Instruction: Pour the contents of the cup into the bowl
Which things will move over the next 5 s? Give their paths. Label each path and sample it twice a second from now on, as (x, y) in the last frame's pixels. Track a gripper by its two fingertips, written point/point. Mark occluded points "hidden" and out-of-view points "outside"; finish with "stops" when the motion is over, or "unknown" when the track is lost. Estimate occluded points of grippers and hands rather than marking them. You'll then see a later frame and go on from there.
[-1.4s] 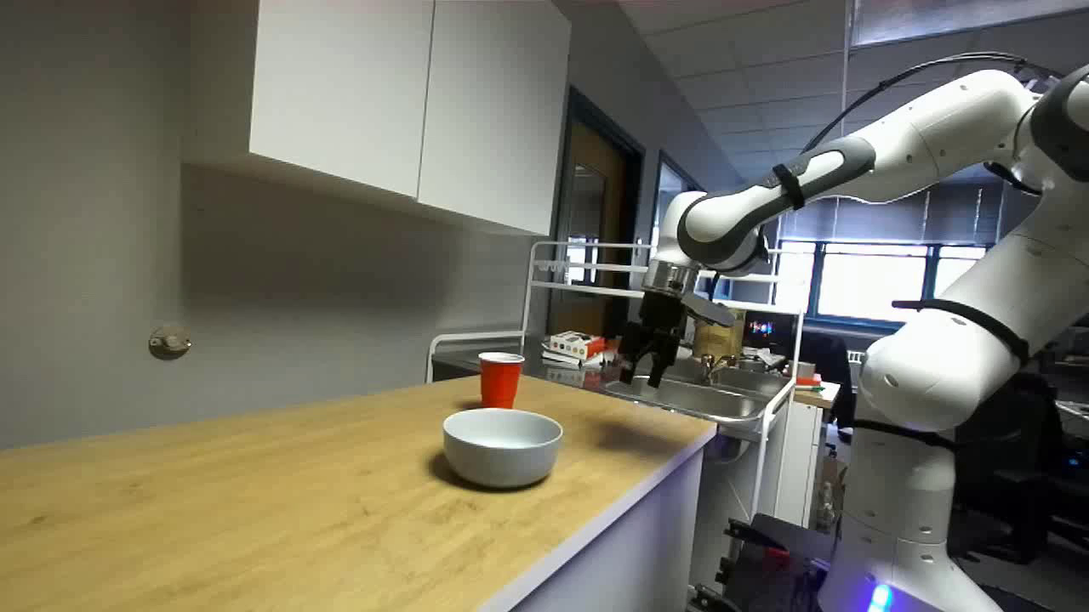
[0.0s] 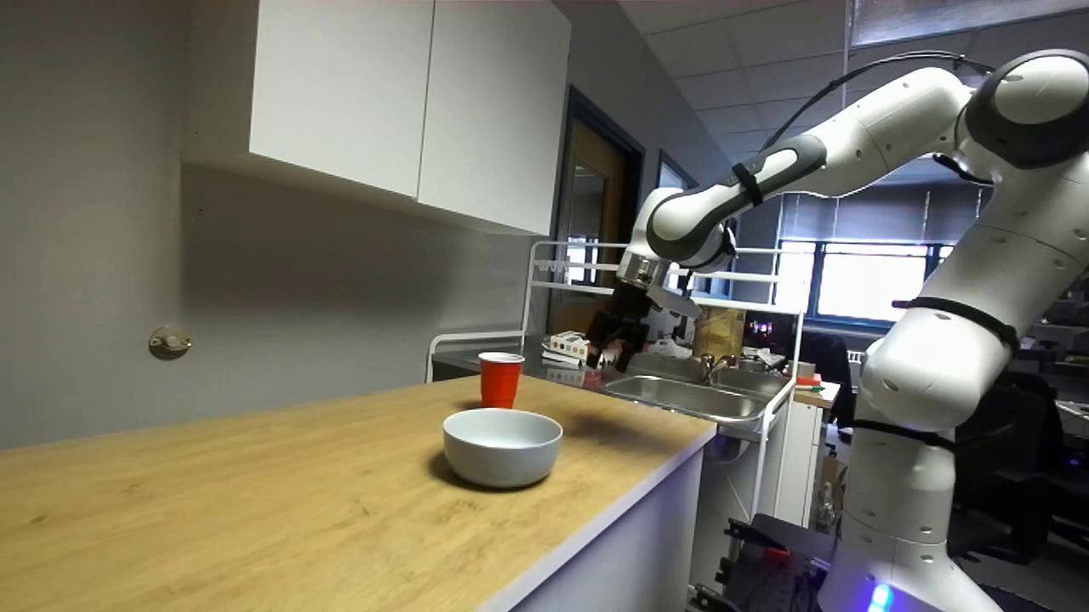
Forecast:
red plastic cup: (500, 381) (500, 381) (500, 381) (500, 381) (505, 381) (510, 381) (509, 381) (514, 381) (520, 378) (526, 373) (531, 366)
gripper: (619, 370)/(593, 367) (575, 350)/(548, 347) (540, 343)/(513, 340) (531, 352)/(503, 350) (537, 367)/(512, 367) (530, 376)/(522, 376) (526, 376)/(524, 376) (525, 365)/(523, 366) (537, 354)/(535, 355) (542, 345)/(540, 347) (543, 347)/(541, 349)

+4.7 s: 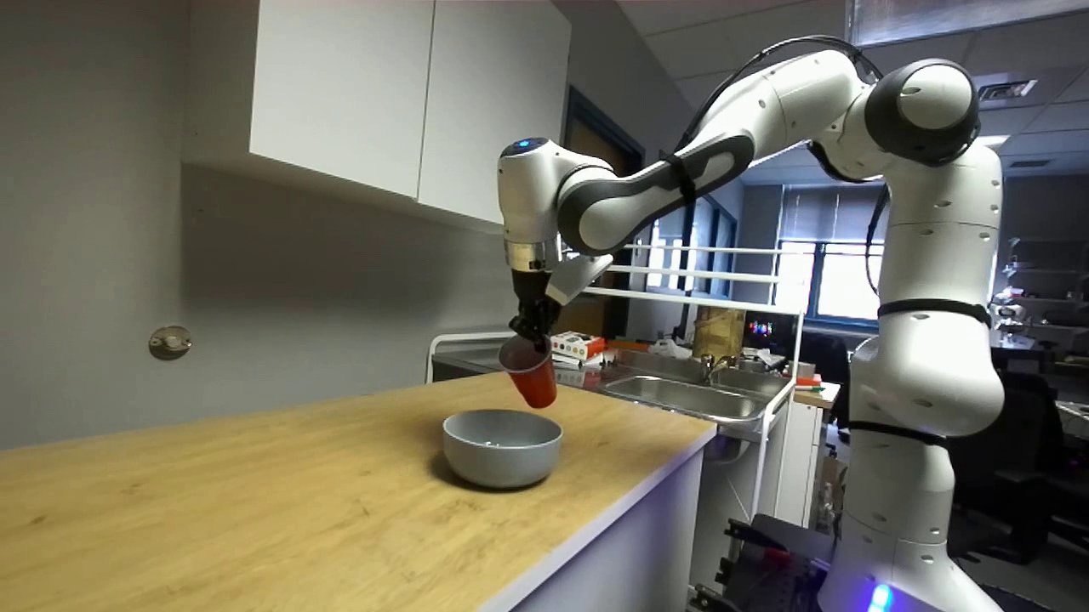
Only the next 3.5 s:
red plastic cup: (529, 371) (533, 362) (534, 350) (534, 335) hidden hidden (518, 317) (524, 313)
gripper: (542, 346)/(540, 347) (544, 343)/(542, 345) (545, 323)/(544, 326) (546, 302)/(544, 305) (548, 292)/(546, 294) (543, 280)/(542, 282) (530, 284)/(528, 286) (540, 276)/(539, 279)

